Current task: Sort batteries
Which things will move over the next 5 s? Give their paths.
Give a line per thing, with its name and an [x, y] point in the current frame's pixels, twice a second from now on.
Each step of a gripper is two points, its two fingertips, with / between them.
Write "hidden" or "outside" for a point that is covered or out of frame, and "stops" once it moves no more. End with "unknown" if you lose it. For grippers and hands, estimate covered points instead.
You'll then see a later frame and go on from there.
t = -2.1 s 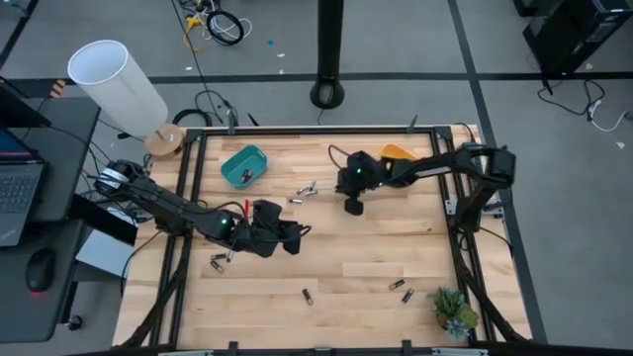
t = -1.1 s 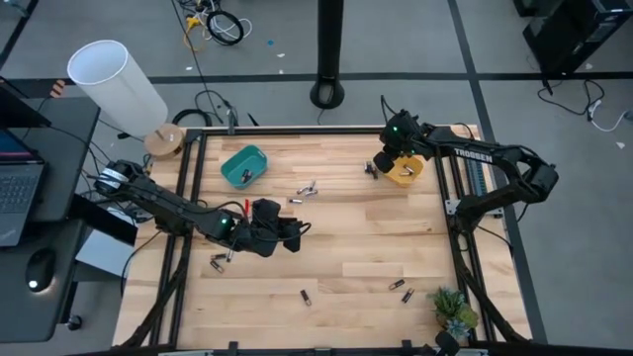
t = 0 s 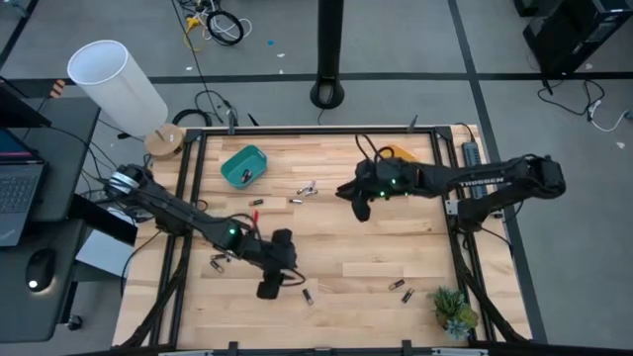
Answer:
black and copper battery: [308, 297] [310, 296] hidden hidden hidden hidden hidden hidden [252, 164] [256, 164] [260, 162]
robot's left gripper: [297, 268]/[294, 279] [310, 287]/[303, 298] [314, 296]/[306, 306] [312, 296]/[310, 299] [315, 249]/[315, 252] [285, 166]/[287, 168] [254, 160]/[263, 165] [271, 164]/[278, 169] [276, 190]/[282, 192] [284, 195]/[290, 197] [283, 194]/[290, 196]
robot's right gripper: [335, 196]/[337, 191] [337, 206]/[339, 202] [339, 208]/[342, 204] [340, 210]/[342, 206] [355, 192]/[357, 187] [378, 173]/[380, 170] [367, 180]/[368, 178] [342, 190]/[342, 187] [314, 209]/[314, 198] [309, 200]/[310, 191] [311, 204]/[312, 196]

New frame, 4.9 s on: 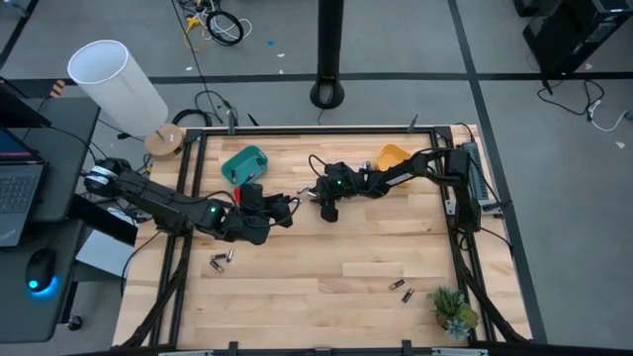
silver battery: [312, 194] [312, 197] hidden hidden hidden hidden hidden hidden hidden hidden [401, 168]
robot's left gripper: [284, 194]/[290, 196] [283, 194]/[290, 196] [283, 194]/[289, 196] [282, 192]/[289, 195] [282, 191]/[289, 193] [282, 191]/[289, 193] [284, 194]/[290, 196] [286, 196]/[292, 199] [291, 212]/[296, 216] [264, 252]/[268, 258] [236, 266]/[240, 272]
robot's right gripper: [311, 204]/[311, 195] [314, 204]/[314, 203] [336, 191]/[336, 190] [382, 158]/[384, 155] [387, 157]/[390, 153] [370, 183]/[373, 176] [369, 204]/[370, 197] [351, 201]/[351, 197] [343, 177]/[344, 176] [337, 198]/[337, 196] [336, 208]/[336, 206]

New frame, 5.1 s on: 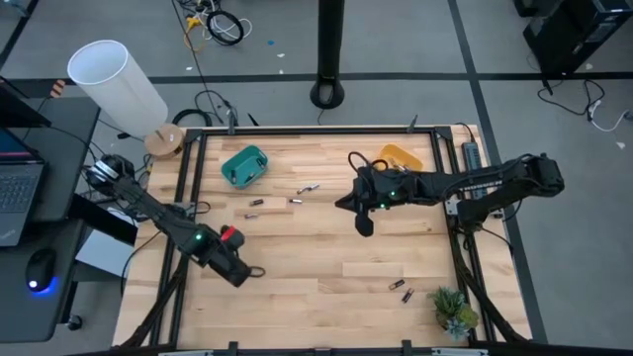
robot's left gripper: [229, 260]/[235, 266] [226, 252]/[232, 257] [218, 247]/[225, 251] [224, 247]/[230, 250] [229, 250]/[236, 253] [232, 250]/[234, 251] [240, 237]/[240, 237] [245, 234]/[246, 235] [250, 225]/[254, 227] [246, 233]/[252, 238] [249, 236]/[256, 242]
robot's right gripper: [335, 205]/[336, 203] [334, 183]/[334, 181] [332, 173]/[332, 172] [321, 185]/[321, 183] [317, 188]/[317, 186] [315, 181]/[315, 180] [318, 184]/[318, 183] [319, 190]/[319, 189] [319, 190]/[319, 189] [319, 194]/[319, 192] [322, 202]/[322, 200]

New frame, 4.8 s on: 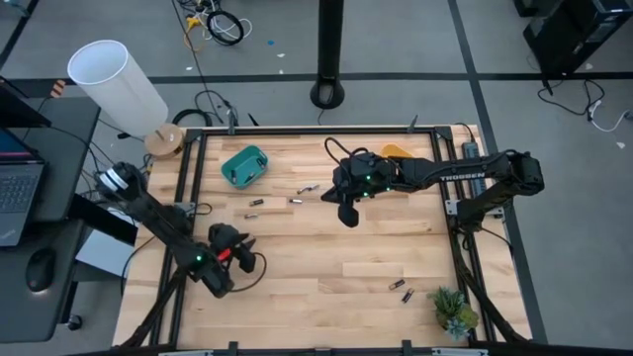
slim silver battery: hidden [242, 240] [238, 238] [243, 240] [245, 234] [247, 228] [247, 225] [246, 224] hidden hidden hidden
robot's left gripper: [250, 235]/[256, 240] [243, 237]/[249, 242] [241, 233]/[247, 237] [246, 235]/[252, 239] [251, 239]/[256, 244] [254, 243]/[255, 244] [252, 238]/[254, 239] [259, 223]/[261, 223] [265, 225]/[266, 225] [265, 223]/[273, 225] [269, 225]/[276, 227]
robot's right gripper: [322, 200]/[322, 199] [322, 203]/[322, 202] [322, 206]/[322, 204] [322, 206]/[322, 204] [321, 208]/[322, 207] [319, 207]/[320, 206] [317, 203]/[317, 202] [304, 199]/[305, 189] [303, 194]/[303, 184] [312, 193]/[312, 183] [310, 199]/[311, 191]

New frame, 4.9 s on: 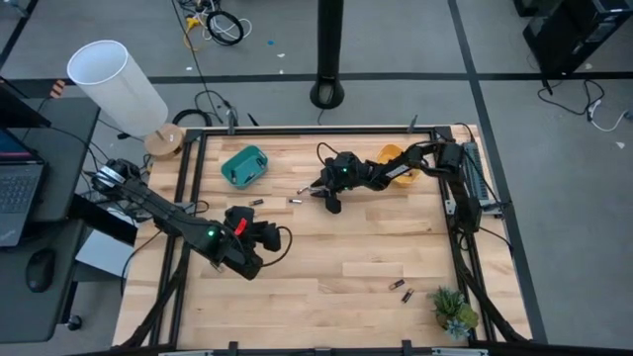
silver battery: [318, 188] hidden hidden hidden hidden hidden hidden [407, 172] [406, 174] [405, 176] hidden
robot's left gripper: [268, 223]/[276, 224] [268, 228]/[276, 230] [267, 226]/[275, 228] [265, 214]/[273, 218] [265, 211]/[273, 214] [265, 214]/[273, 217] [265, 215]/[273, 218] [268, 213]/[276, 216] [268, 209]/[276, 213] [264, 234]/[269, 239] [237, 256]/[239, 262]
robot's right gripper: [311, 198]/[311, 189] [313, 195]/[313, 193] [316, 190]/[316, 188] [332, 169]/[332, 167] [377, 158]/[378, 156] [389, 164]/[390, 164] [394, 158]/[395, 158] [400, 154]/[403, 153] [398, 155]/[402, 152] [372, 159]/[376, 154] [359, 178]/[362, 173]

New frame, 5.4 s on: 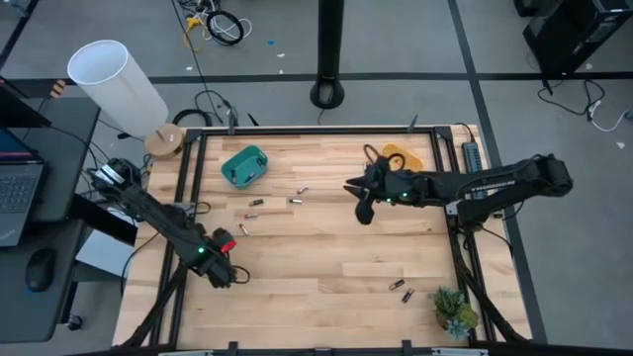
robot's left gripper: [209, 253]/[212, 259] [208, 252]/[212, 260] [206, 249]/[211, 260] [216, 246]/[218, 257] [223, 244]/[223, 249] [228, 240]/[228, 243] [240, 234]/[241, 237] [265, 212]/[268, 215] [262, 178]/[265, 180] [248, 164]/[251, 164] [233, 160]/[242, 159]
robot's right gripper: [343, 187]/[346, 182] [318, 196]/[319, 191] [318, 194]/[319, 189] [318, 198]/[318, 194] [318, 203]/[318, 200] [321, 195]/[322, 192] [322, 190]/[322, 189] [322, 189]/[322, 188] [328, 190]/[328, 189] [325, 204]/[325, 203] [322, 217]/[321, 216]

